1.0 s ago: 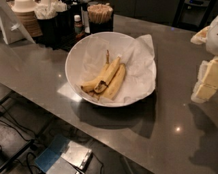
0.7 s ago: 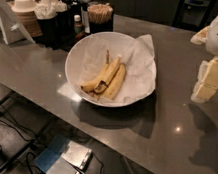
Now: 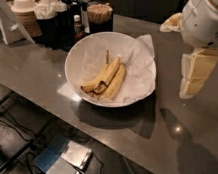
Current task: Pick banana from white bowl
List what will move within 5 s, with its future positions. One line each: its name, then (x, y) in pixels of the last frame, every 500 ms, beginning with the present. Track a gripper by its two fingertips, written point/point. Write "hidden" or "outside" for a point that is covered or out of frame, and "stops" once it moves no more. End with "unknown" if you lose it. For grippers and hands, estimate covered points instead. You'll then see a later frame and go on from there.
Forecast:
robot gripper: (161, 30)/(185, 97) (142, 20)/(166, 84) (124, 11)/(148, 72) (131, 12)/(145, 68) (130, 18)/(143, 72) (124, 20)/(144, 74) (108, 28)/(138, 80) (95, 35)/(129, 84) (89, 40)/(119, 87) (91, 52)/(120, 94) (91, 58)/(119, 99)

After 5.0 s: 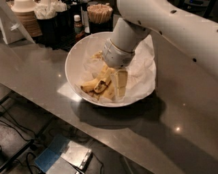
yellow banana with dark torn stem: (108, 75) (108, 75) (108, 75) (107, 75) (107, 75) (107, 74) (104, 73) (102, 77) (105, 88) (123, 89) (126, 86)
robot gripper: (91, 58)/(119, 99) (93, 65)/(115, 98) (97, 75)/(110, 98) (95, 75)/(108, 97) (96, 74)/(105, 91) (95, 69)/(103, 81) (92, 65)/(100, 78) (92, 68)/(99, 83) (95, 79)/(105, 99) (113, 76)/(118, 97) (114, 67)/(119, 94)

